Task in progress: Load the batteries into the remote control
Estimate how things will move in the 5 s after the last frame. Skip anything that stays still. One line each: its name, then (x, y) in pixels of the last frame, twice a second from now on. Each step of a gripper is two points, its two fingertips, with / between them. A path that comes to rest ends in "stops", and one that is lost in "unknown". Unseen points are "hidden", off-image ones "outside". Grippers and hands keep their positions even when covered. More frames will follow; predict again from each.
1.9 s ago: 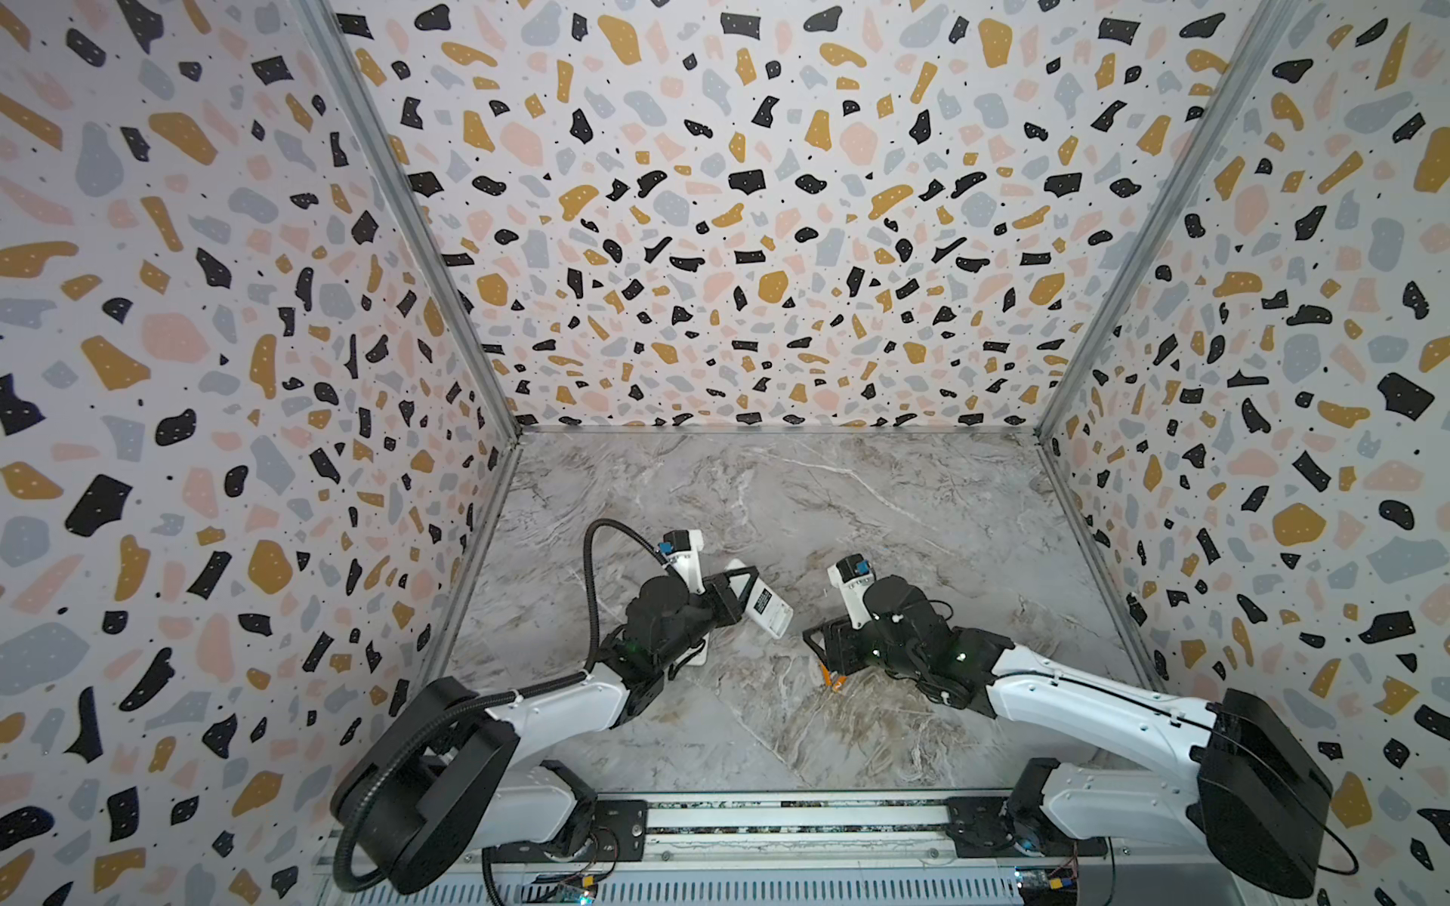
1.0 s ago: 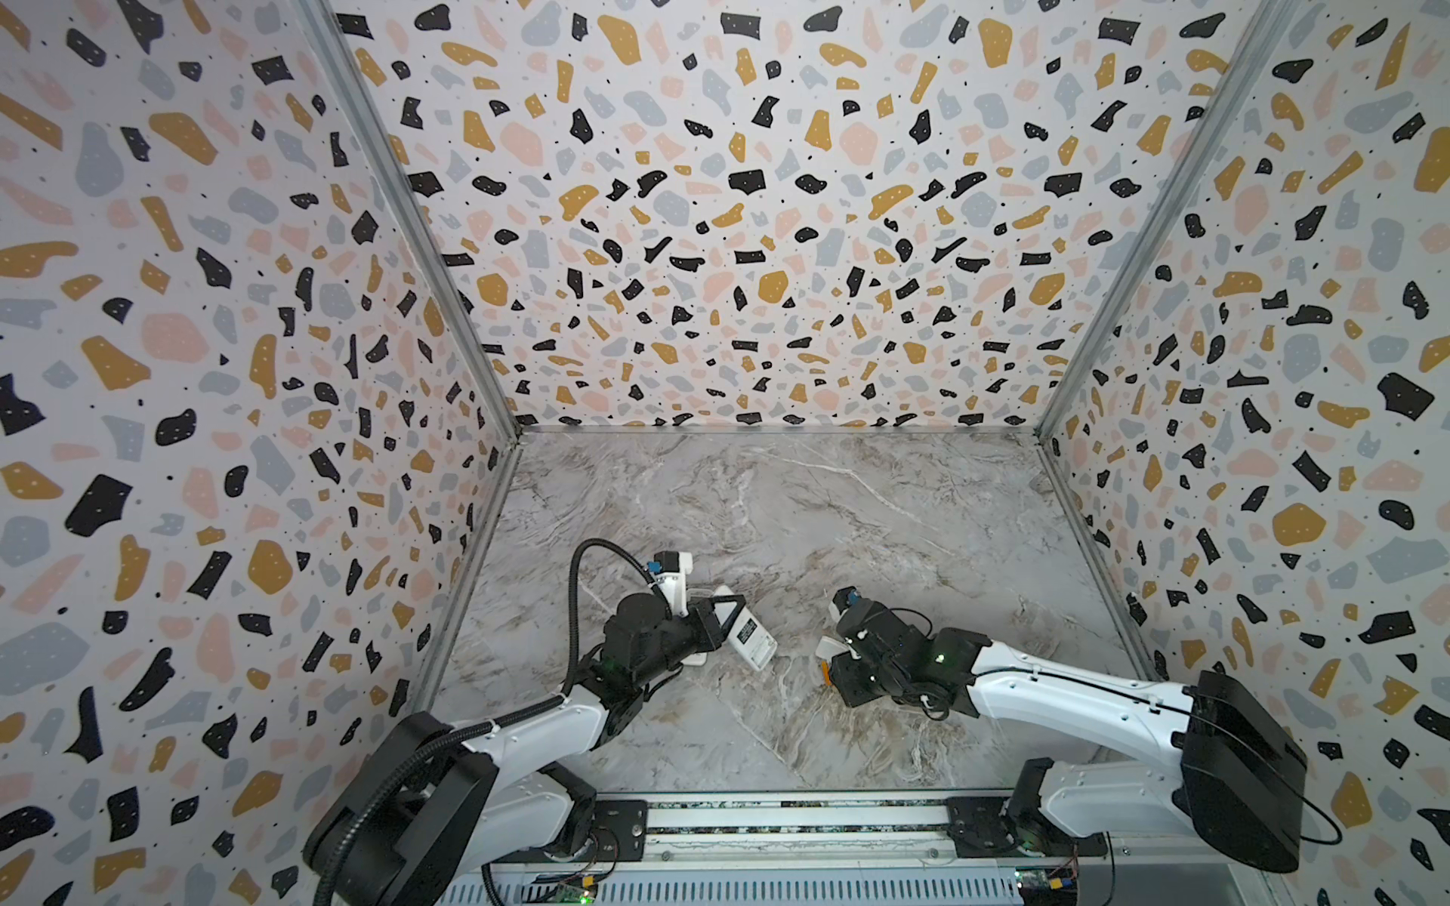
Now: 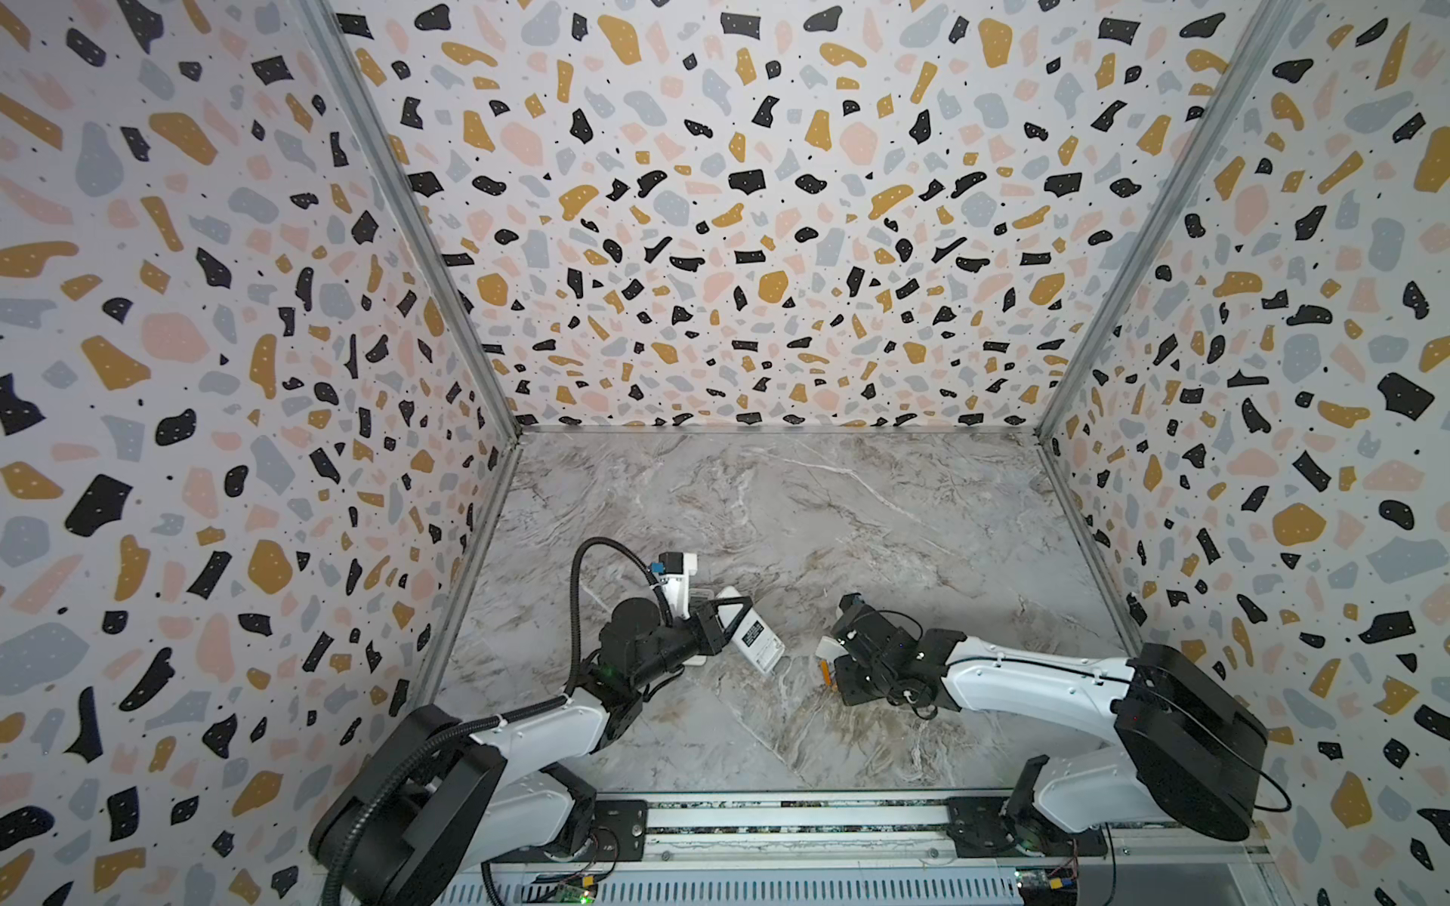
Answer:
white remote control with open battery compartment: (752, 632) (752, 668) (748, 677) (752, 689) (756, 702) (761, 713) stops
robot's left gripper: (743, 603)/(748, 603) (744, 639)/(749, 637) (734, 651)/(743, 647) (713, 669)/(732, 661) (713, 696)/(733, 691) (720, 713)/(736, 710) (719, 723)/(734, 721) (716, 718)/(736, 715) stops
robot's right gripper: (839, 679)/(858, 674) (838, 669)/(859, 664) (841, 661)/(862, 654) (841, 647)/(862, 640) (833, 637)/(854, 629) (813, 657)/(831, 646) (813, 670)/(829, 659) (816, 675)/(828, 667) (818, 675)/(825, 670) (815, 675)/(823, 669) (821, 661)/(837, 654)

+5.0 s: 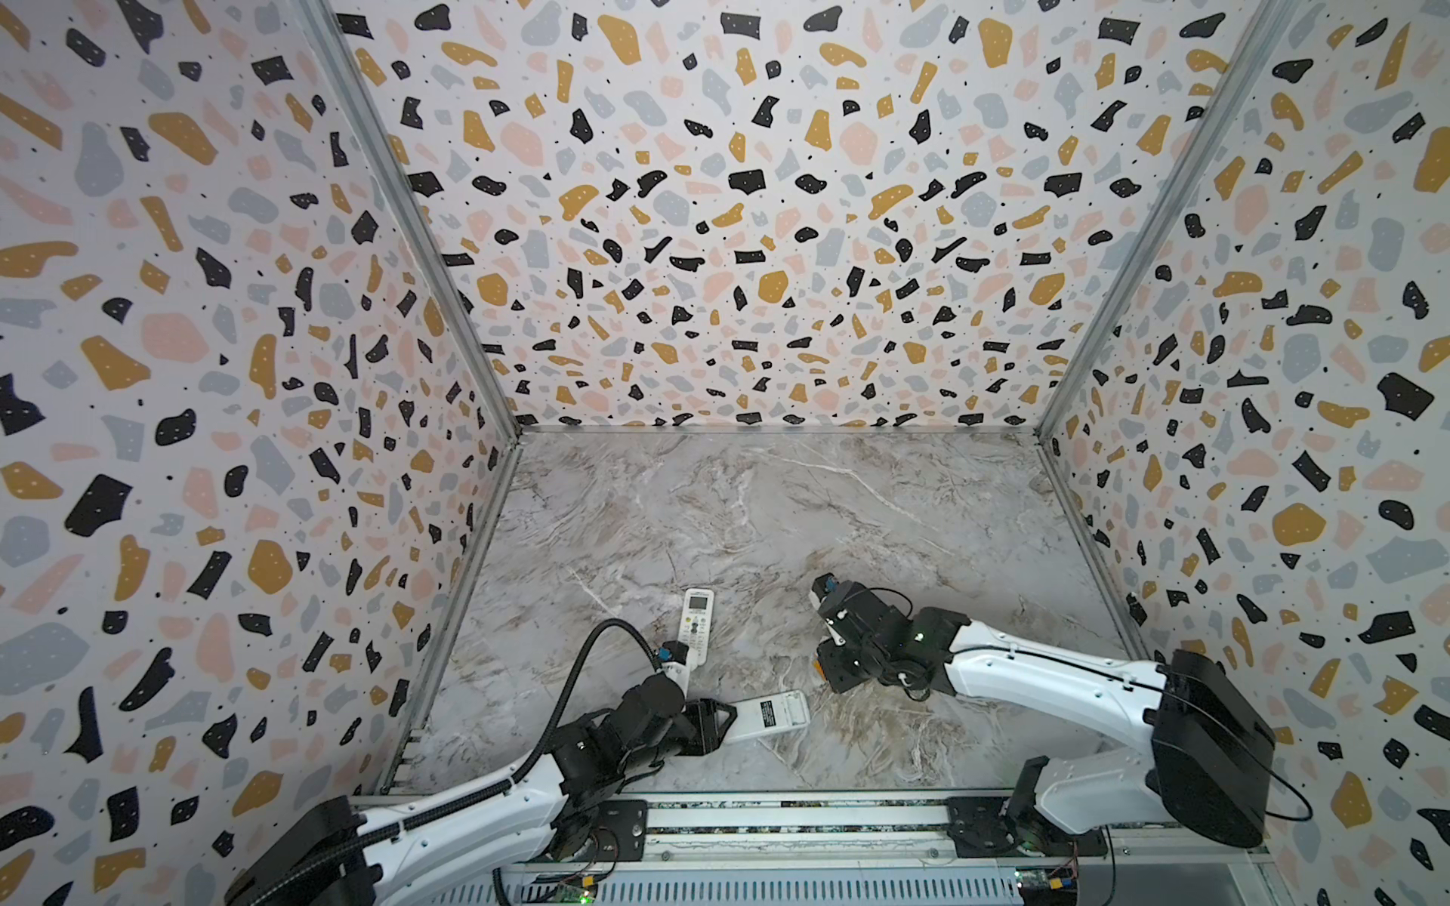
robot's right gripper: (821, 661)/(837, 654) (844, 681)/(861, 679) (835, 682)/(853, 682) (840, 682)/(852, 681) (844, 678)/(850, 677) (823, 672)/(829, 670) (788, 678)/(793, 676) (788, 699)/(793, 697) stops

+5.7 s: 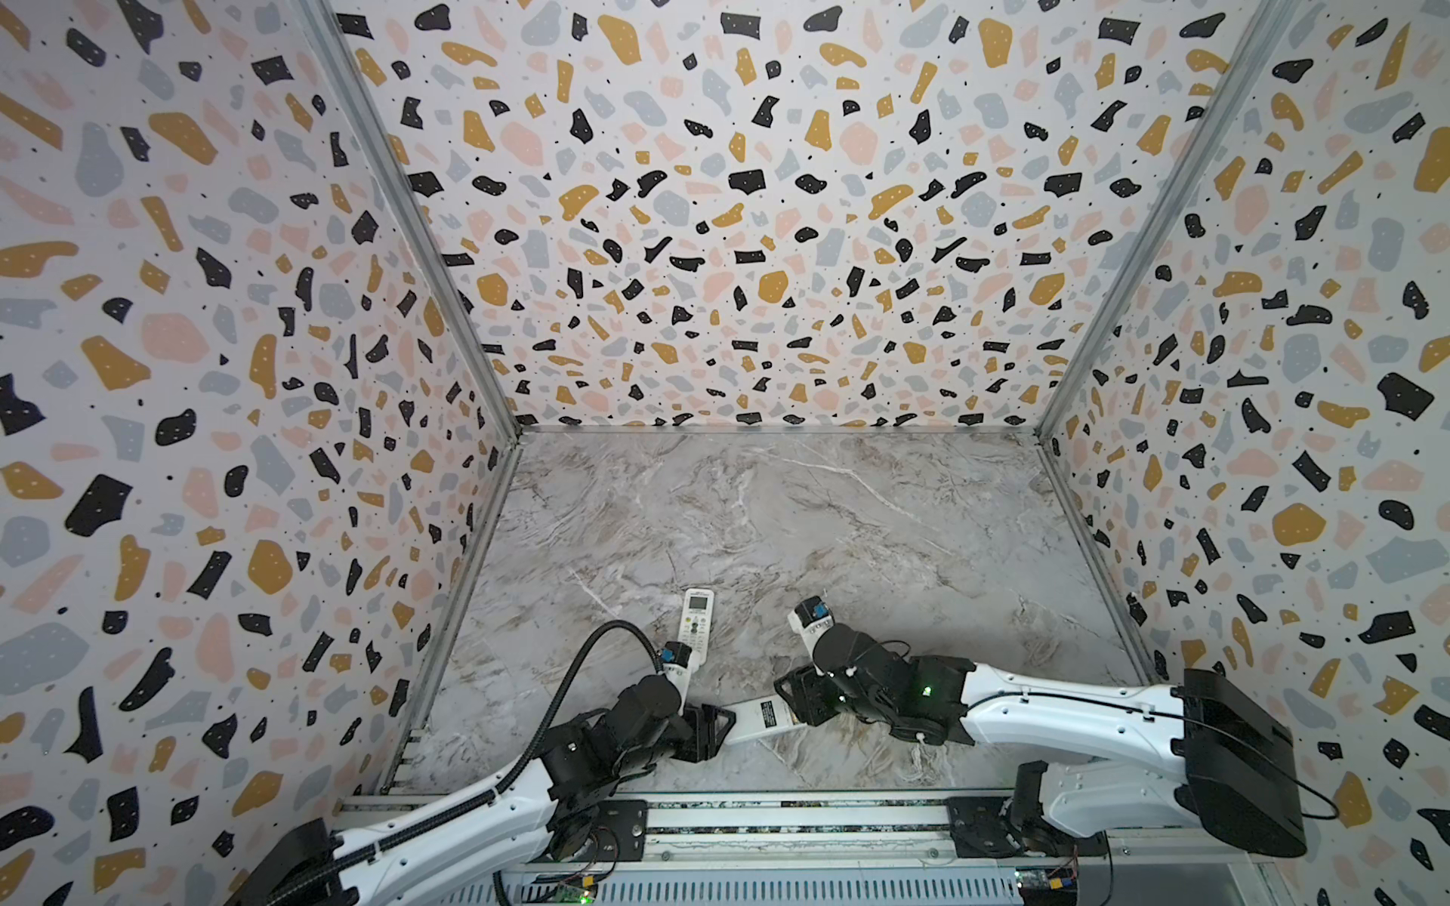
robot's right gripper: (778, 683)/(803, 671) (794, 670)/(810, 638) (798, 699)/(796, 664) (792, 709)/(786, 679) (796, 712)/(789, 684) (797, 717)/(790, 693) (794, 714)/(789, 696) (792, 707)/(789, 698) (791, 709)/(788, 699) (788, 719)/(786, 711) (787, 668)/(789, 644)

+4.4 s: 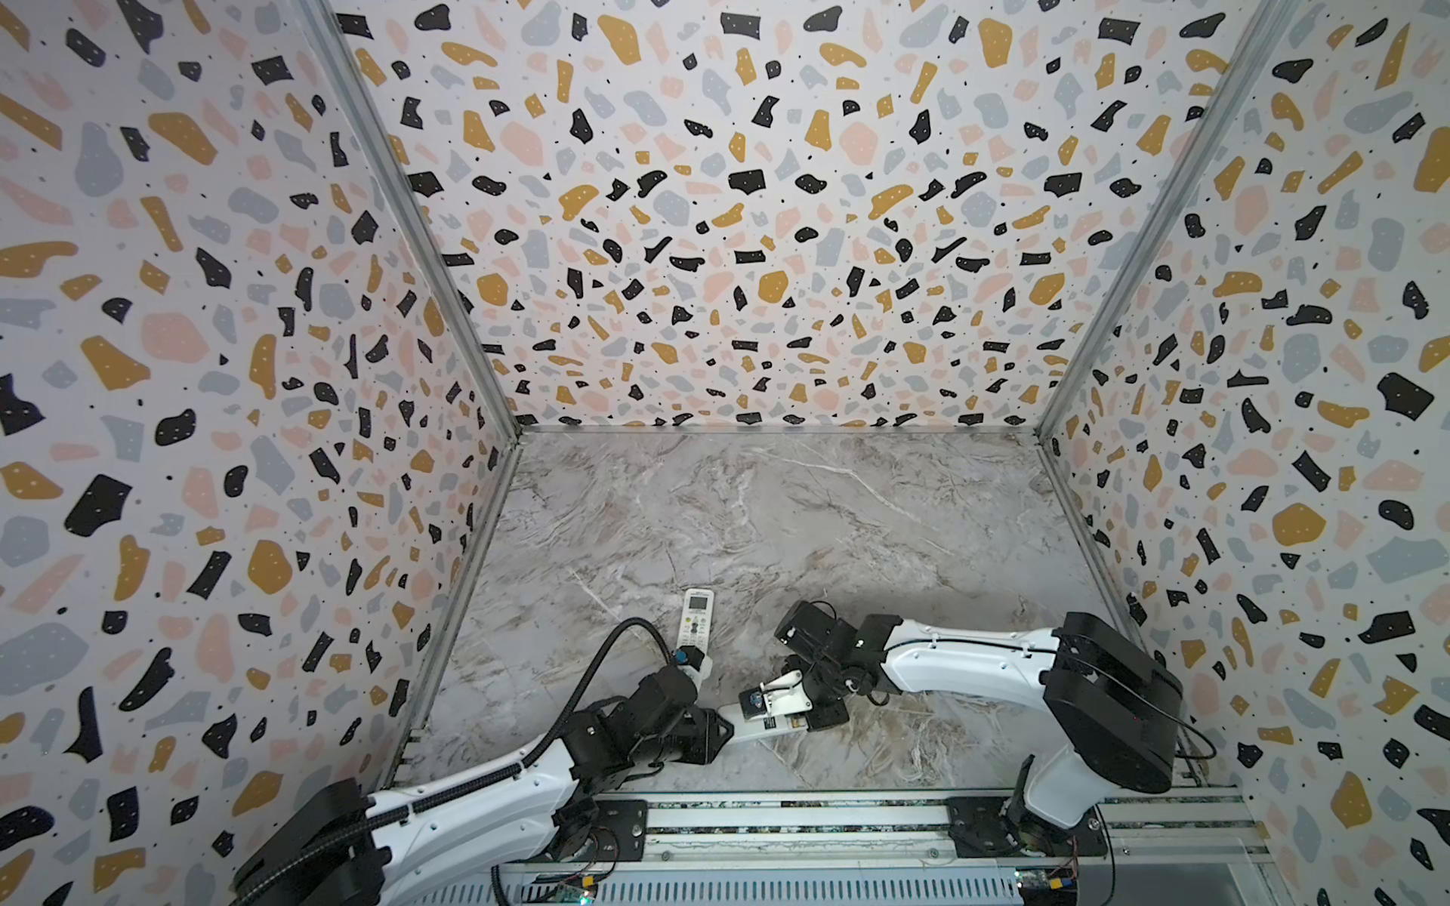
robot's right gripper: (788, 719)/(786, 712) (783, 683)/(781, 659) (806, 673)/(817, 656) (816, 685)/(827, 672) (822, 686)/(826, 682) (812, 691)/(817, 687) (808, 730)/(814, 728) (814, 731)/(820, 728) (811, 714)/(816, 711) stops

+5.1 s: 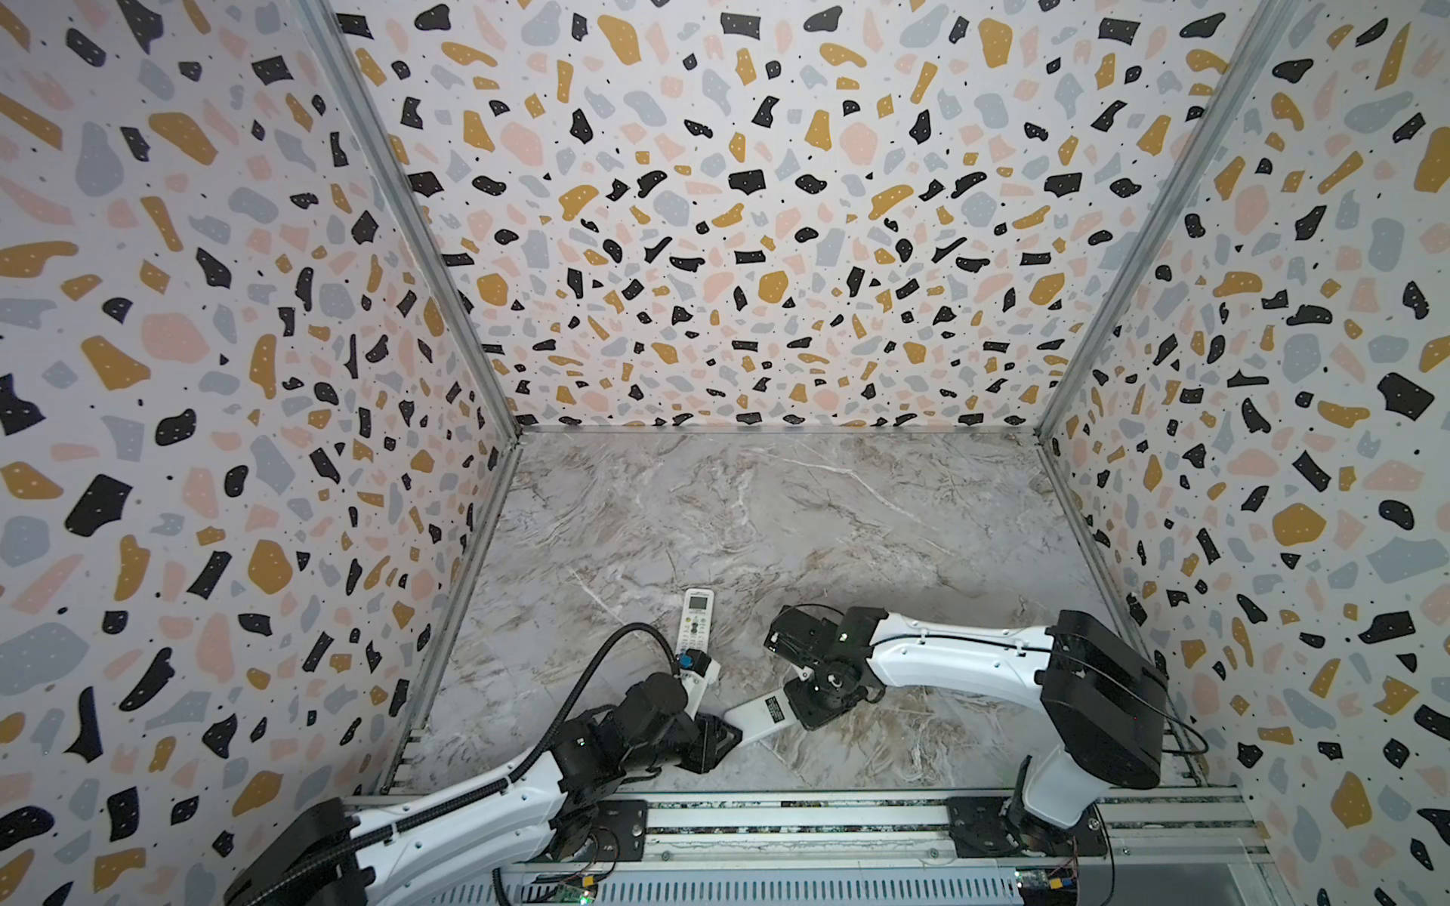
robot's left gripper: (729, 732)/(741, 735) (720, 727)/(739, 732) (723, 692)/(762, 703) (737, 692)/(765, 703) (735, 705)/(760, 715) stops

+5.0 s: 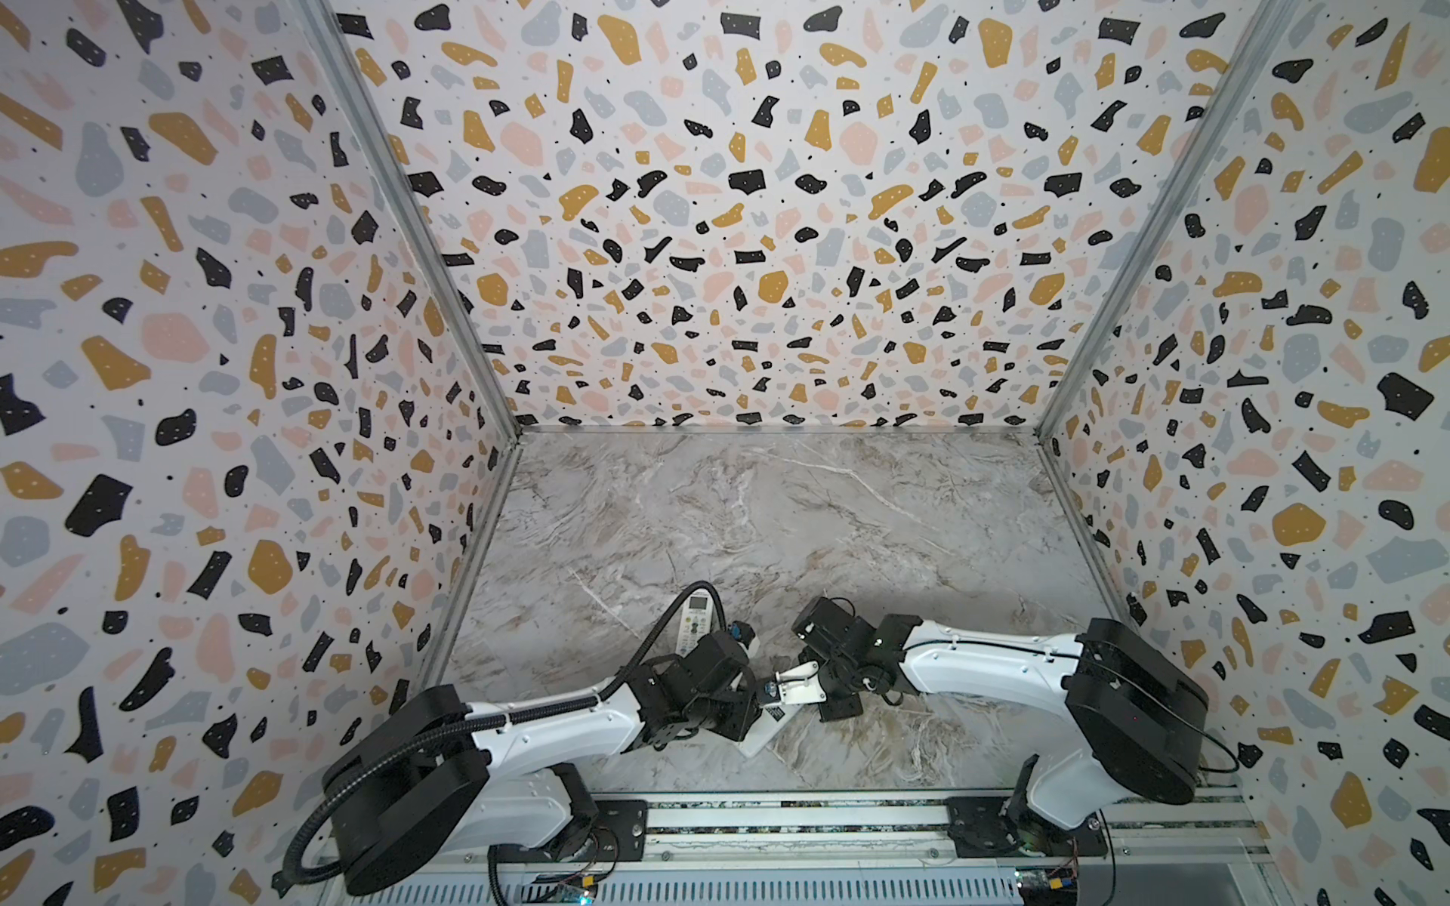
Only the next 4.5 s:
small white battery cover: hidden hidden hidden (829, 661) (828, 661) (827, 661) (816, 633) (804, 617) stops
robot's left gripper: (743, 703)/(759, 708) (735, 698)/(750, 703) (733, 700)/(748, 705) (743, 676)/(765, 685) (746, 672)/(769, 682) (754, 668)/(776, 678) (775, 624)/(796, 632) (782, 604)/(798, 609) (795, 602)/(799, 604) (795, 602)/(800, 604)
robot's right gripper: (803, 701)/(802, 698) (795, 700)/(794, 698) (786, 677)/(788, 654) (825, 652)/(836, 632) (829, 649)/(837, 637) (834, 644)/(834, 643) (821, 615)/(822, 613) (808, 600)/(809, 599) stops

